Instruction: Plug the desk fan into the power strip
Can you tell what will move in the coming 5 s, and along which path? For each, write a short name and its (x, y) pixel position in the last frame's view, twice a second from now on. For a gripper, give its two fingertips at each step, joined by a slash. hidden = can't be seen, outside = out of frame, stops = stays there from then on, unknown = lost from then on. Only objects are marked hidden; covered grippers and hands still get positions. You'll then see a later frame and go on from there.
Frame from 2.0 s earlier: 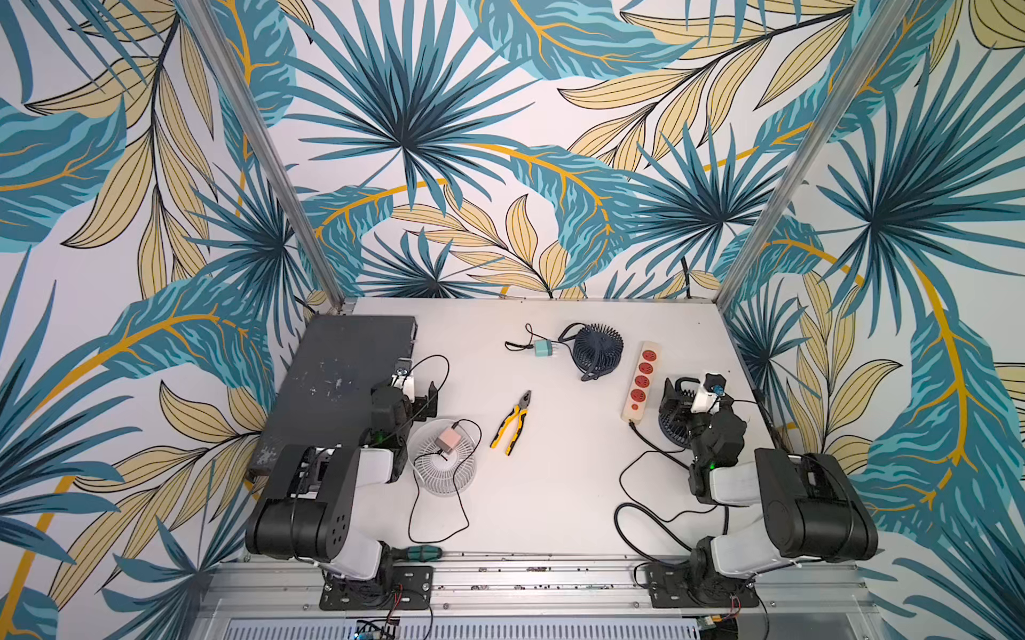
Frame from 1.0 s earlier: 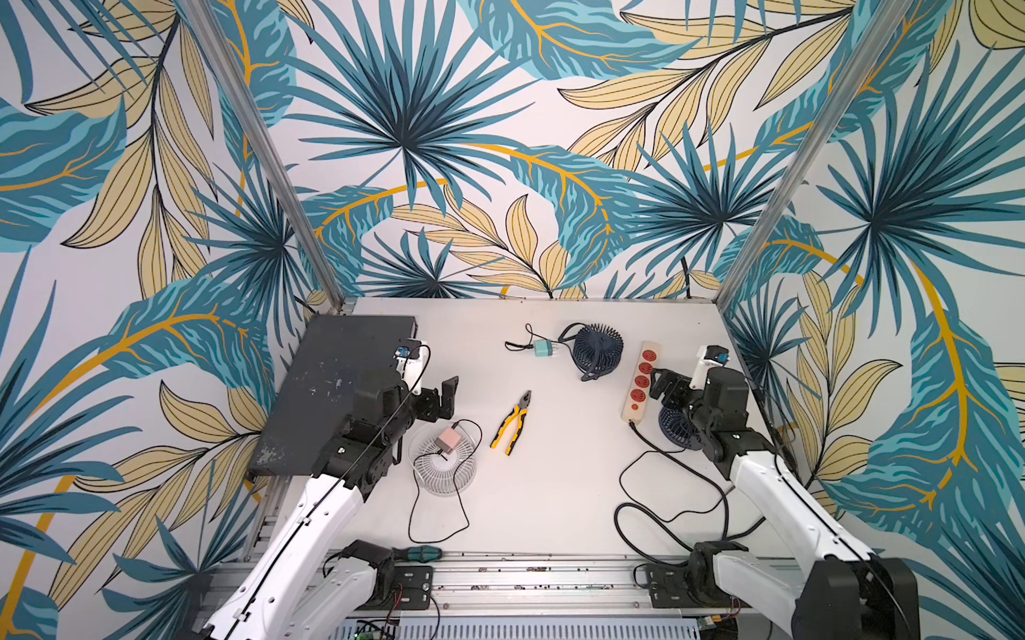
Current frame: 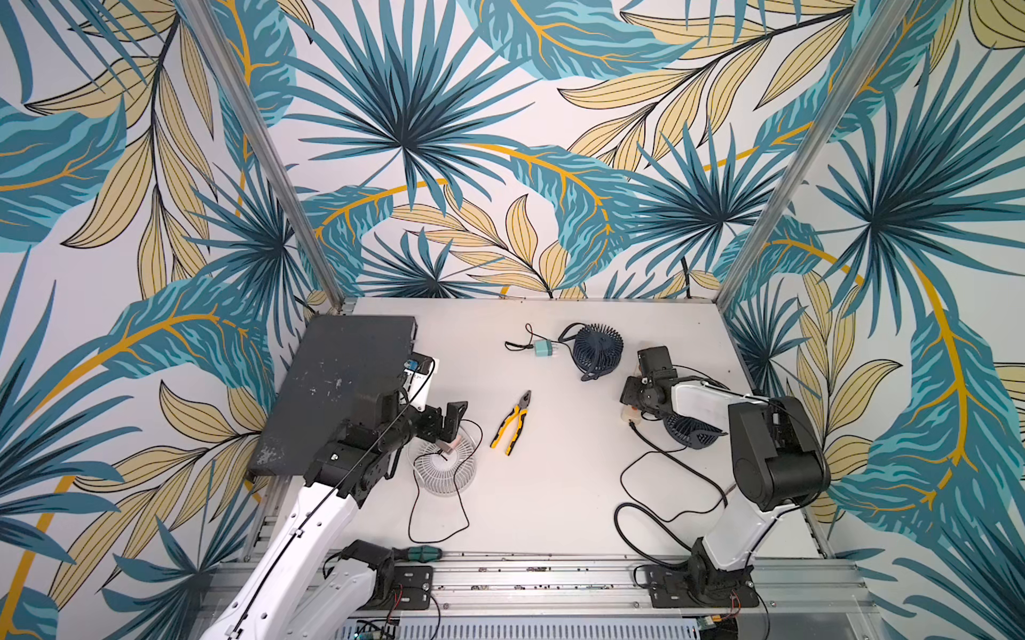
beige power strip with red sockets: (641, 384) (634, 390) (579, 404) (563, 447) stops
pink plug adapter: (448, 438) (448, 438) (448, 438) (448, 438) (448, 438) (448, 438) (448, 438) (447, 442) (448, 442) (461, 448) (520, 448)
robot's left gripper: (426, 391)/(466, 405) (426, 391)/(466, 405) (431, 393)/(469, 408) (433, 398)/(471, 412) (421, 407)/(458, 427) (429, 425)/(458, 449) (432, 431)/(456, 451) (439, 438)/(454, 451) (438, 437)/(452, 450) (476, 413)/(489, 432) (521, 422)/(531, 443)
robot's right gripper: (627, 394)/(650, 402) (628, 390)/(646, 392) (593, 424)/(604, 409) (590, 471)/(592, 452) (575, 452)/(586, 411) (601, 407)/(641, 393) (620, 402)/(661, 400) (624, 402)/(664, 402) (631, 402)/(669, 405) (576, 404)/(602, 404) (545, 412)/(561, 413)

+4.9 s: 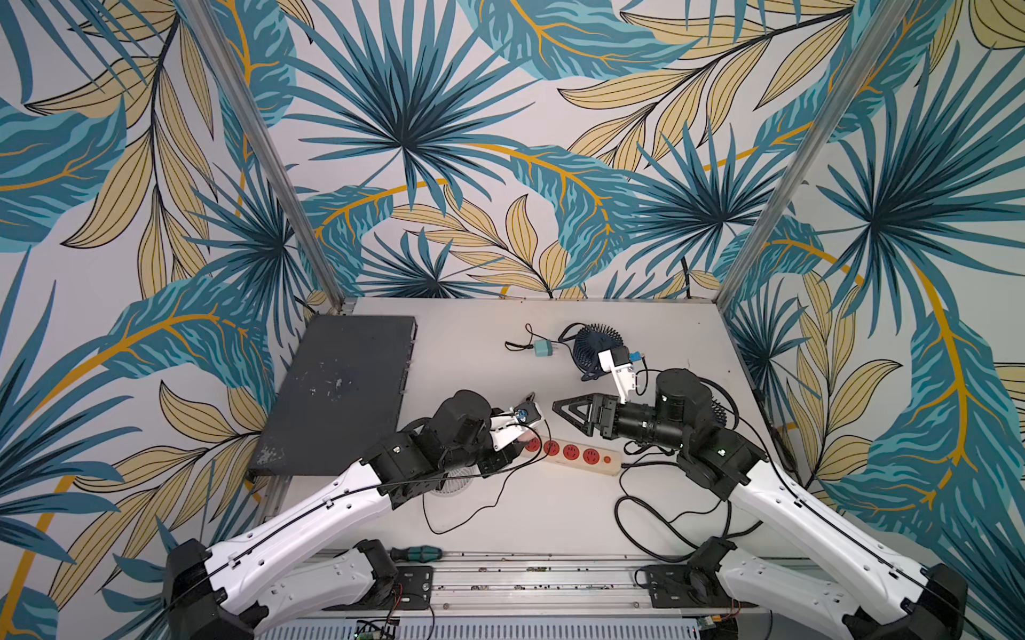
pink plug adapter: (516, 450) (530, 444) (536, 443) (548, 432) (558, 429) (550, 436) (542, 434) (539, 432) stops
robot's left gripper: (516, 422)/(526, 443) (527, 418)/(537, 439) (530, 421)/(539, 442) (522, 409)/(542, 448) (499, 410)/(527, 423) (503, 425)/(522, 428) (509, 434)/(523, 436) stops
robot's right gripper: (554, 405)/(570, 406) (538, 422)/(550, 423) (535, 423)/(542, 423) (538, 425)/(544, 424) (548, 430)/(554, 421) (542, 443)/(545, 432) (535, 439)/(537, 428) stops

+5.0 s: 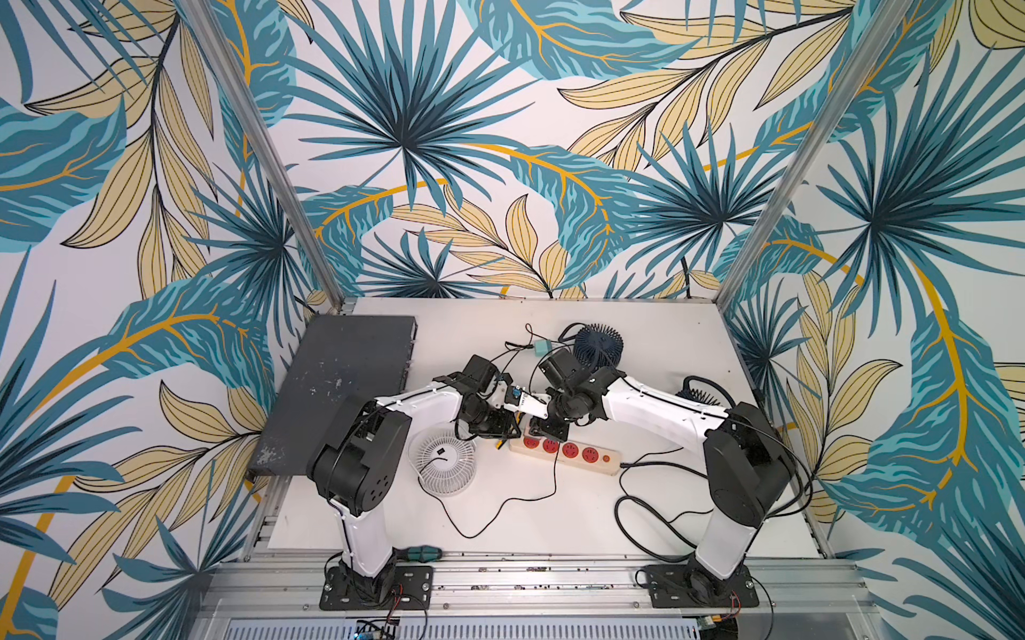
robot's left gripper: (510, 435)/(519, 435) (511, 433)/(520, 434) (511, 433)/(519, 433) (503, 429)/(518, 431) (481, 388)/(507, 399) (464, 390)/(494, 404) (462, 396)/(492, 410) (462, 395)/(491, 410) (462, 394)/(491, 410) (471, 394)/(499, 417) (471, 398)/(500, 419)
robot's right gripper: (533, 433)/(535, 423) (533, 434)/(536, 424) (531, 438)/(533, 428) (531, 439)/(539, 418) (546, 371)/(581, 345) (545, 345)/(581, 339) (535, 343)/(564, 341) (537, 344)/(558, 343) (540, 353)/(559, 352) (554, 353)/(580, 354) (541, 355)/(575, 357)

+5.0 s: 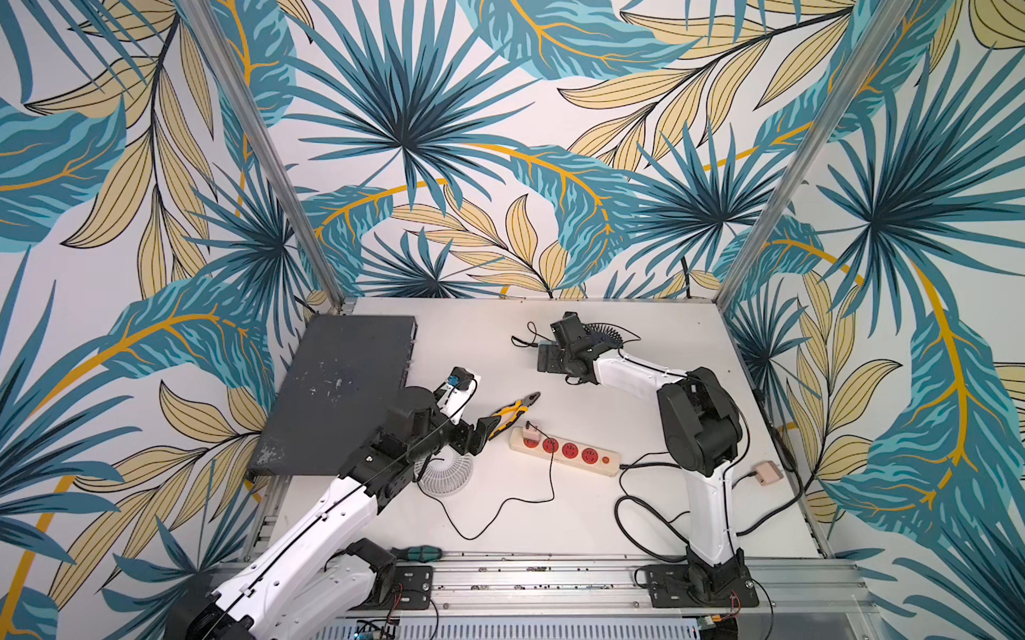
teal plug adapter: (548, 349) hidden hidden hidden (559, 360) (560, 368) (559, 373) (555, 378) (547, 395) (544, 408) (544, 413)
dark blue desk fan with teal plug: (596, 349) (596, 349) (596, 349) (596, 349) (595, 351) (584, 366) (569, 396) stops
robot's left gripper: (471, 398)/(500, 419) (471, 399)/(500, 419) (471, 396)/(500, 417) (472, 396)/(501, 417) (490, 392)/(516, 420) (523, 367)/(553, 404) (545, 358)/(570, 393) (553, 366)/(568, 387) (546, 384)/(560, 399) (538, 405)/(552, 419) (541, 409)/(554, 422)
robot's right gripper: (542, 357)/(575, 360) (535, 346)/(565, 349) (537, 345)/(559, 346) (541, 361)/(564, 361) (545, 357)/(567, 360) (546, 356)/(557, 360) (549, 361)/(554, 367) (549, 367)/(552, 373) (564, 377)/(573, 384) (555, 389)/(574, 390) (538, 404)/(556, 402)

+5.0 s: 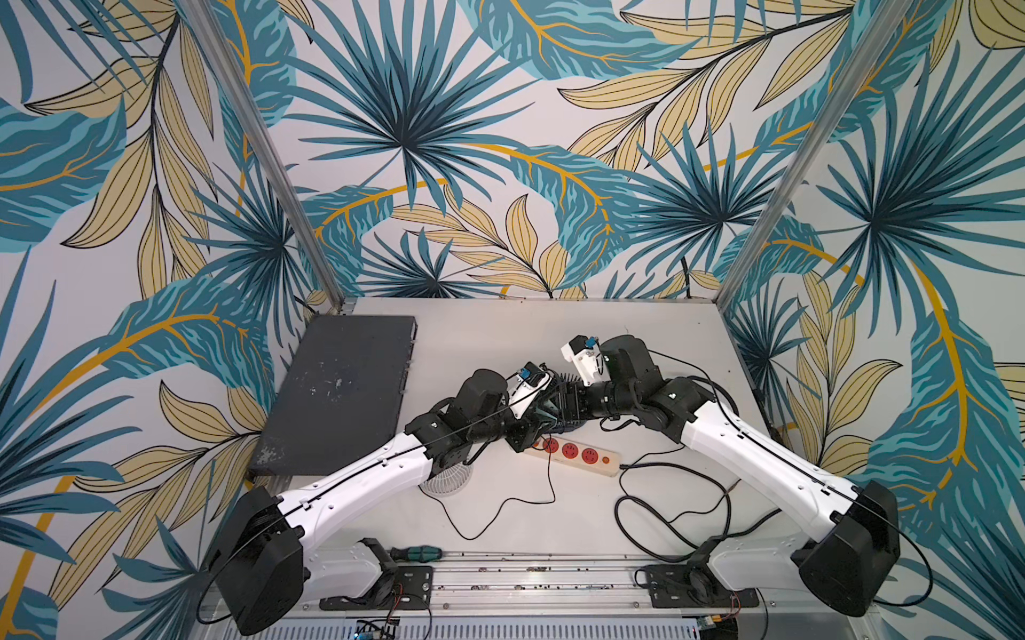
teal plug adapter: (544, 413) (546, 413) (554, 416) (543, 413) (543, 411) (541, 419) (543, 426) (543, 427) (544, 424) (560, 420) (561, 432)
robot's left gripper: (541, 409)/(554, 422) (539, 411)/(553, 424) (523, 404)/(545, 428) (526, 407)/(549, 432) (535, 412)/(548, 427) (529, 419)/(541, 436) (530, 425)/(541, 444) (533, 427)/(544, 446) (526, 420)/(546, 446) (501, 431)/(529, 438) (500, 448)/(522, 450)
robot's right gripper: (538, 404)/(556, 403) (541, 409)/(550, 407) (550, 406)/(559, 406) (543, 401)/(548, 402) (545, 402)/(552, 404) (560, 399)/(576, 402) (546, 415)/(554, 415) (545, 426)/(549, 426) (546, 425)/(551, 424) (566, 419)/(572, 412) (562, 438)/(566, 429)

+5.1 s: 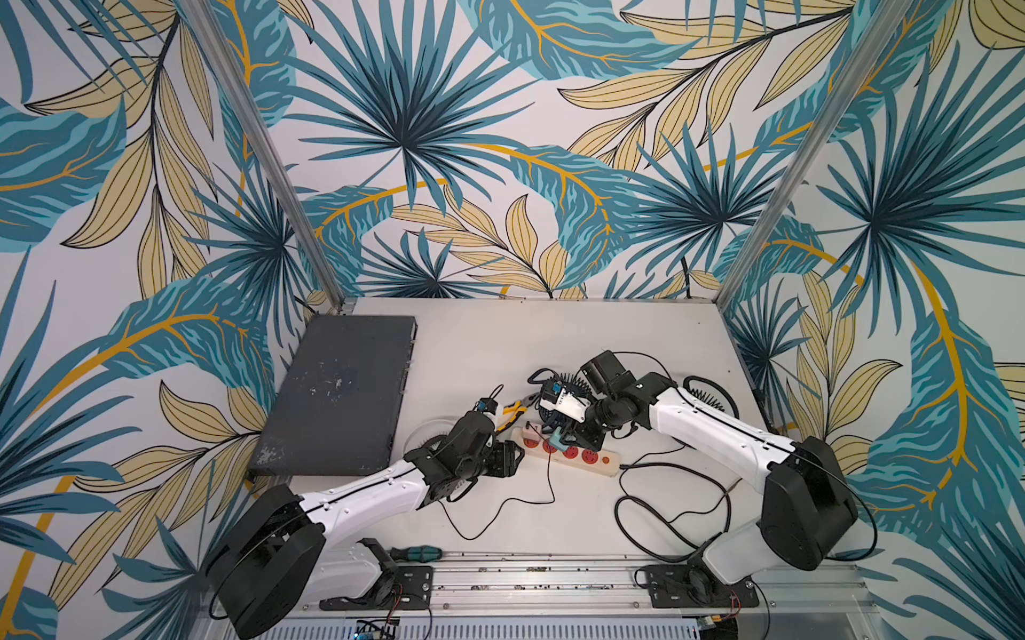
robot's left gripper: (501, 451)/(523, 453) (503, 449)/(522, 451) (502, 449)/(521, 451) (501, 448)/(520, 449) (500, 446)/(519, 448) (496, 434)/(519, 439) (477, 416)/(510, 430) (453, 390)/(487, 407) (453, 398)/(486, 418) stops
robot's right gripper: (562, 442)/(566, 433) (558, 438)/(562, 428) (556, 438)/(560, 429) (552, 439)/(555, 430) (552, 444)/(555, 434) (552, 452)/(562, 427) (604, 395)/(645, 383) (728, 418)/(753, 459) (761, 442)/(783, 485) (753, 454)/(773, 486) (758, 457)/(770, 474)

